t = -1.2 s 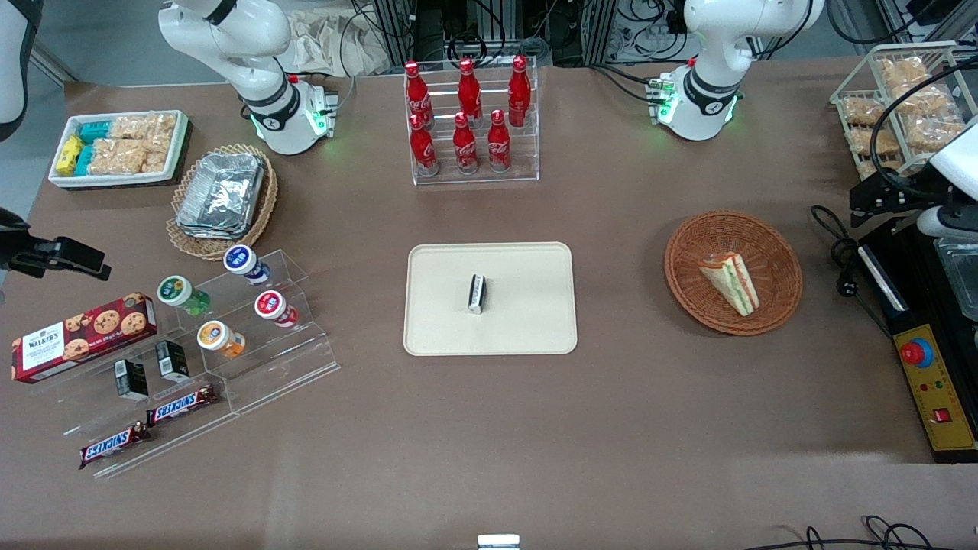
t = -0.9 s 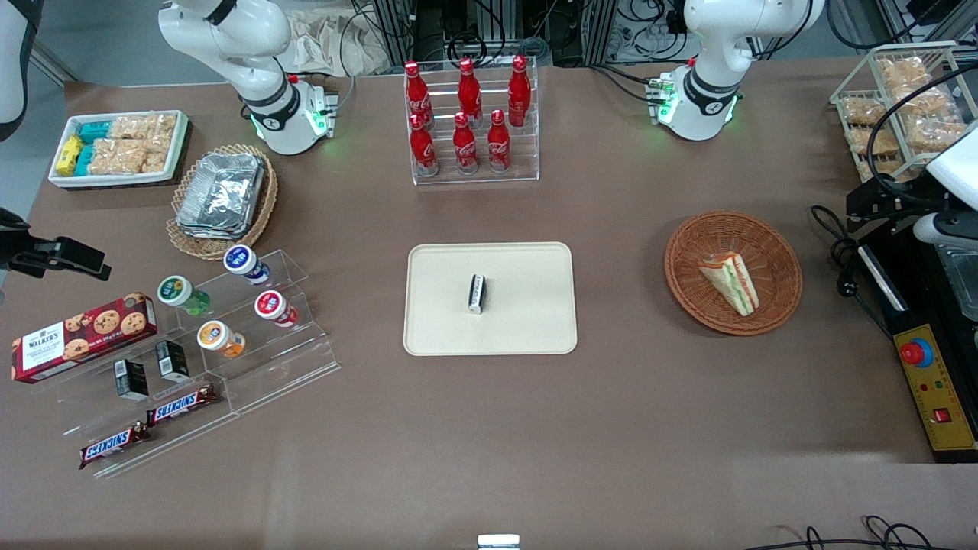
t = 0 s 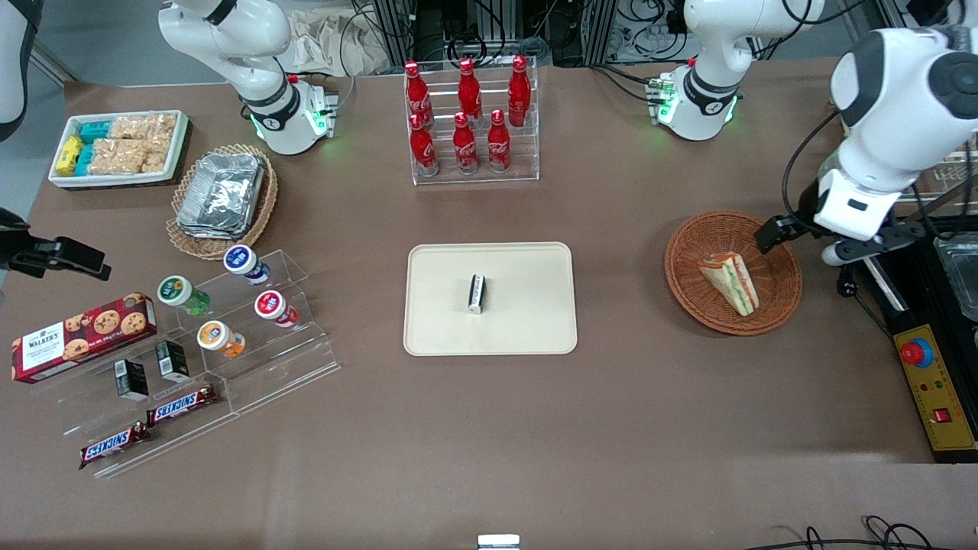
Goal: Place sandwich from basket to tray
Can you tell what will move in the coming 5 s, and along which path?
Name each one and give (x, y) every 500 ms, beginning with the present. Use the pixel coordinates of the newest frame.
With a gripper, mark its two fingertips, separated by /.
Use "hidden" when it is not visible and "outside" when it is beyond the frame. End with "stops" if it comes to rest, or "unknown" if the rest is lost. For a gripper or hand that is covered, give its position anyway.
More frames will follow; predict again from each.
wrapped triangular sandwich: (730, 283) (730, 283) (730, 283) (730, 283) (731, 284) (741, 287) (764, 263) (709, 267) (610, 282) (557, 304) (549, 309)
gripper: (763, 251)/(810, 236) (738, 267)/(774, 249) (721, 278)/(753, 258) (717, 288)/(746, 266) (720, 286)/(735, 275) (733, 287)/(740, 282) (765, 255)/(775, 252) (694, 254)/(706, 252) (601, 269)/(610, 269) (543, 298)/(550, 298) (543, 302)/(552, 302)

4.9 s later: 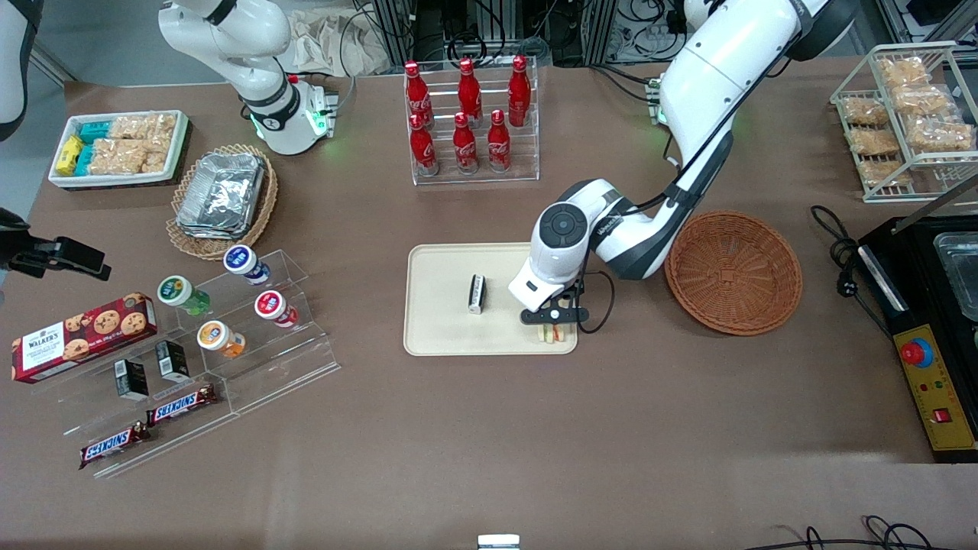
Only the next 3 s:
gripper: (543, 302)/(551, 302) (531, 301)/(560, 300) (524, 306)/(565, 304) (560, 312)/(608, 305) (614, 313)/(663, 297) (703, 299)/(755, 281) (799, 242)/(860, 242)

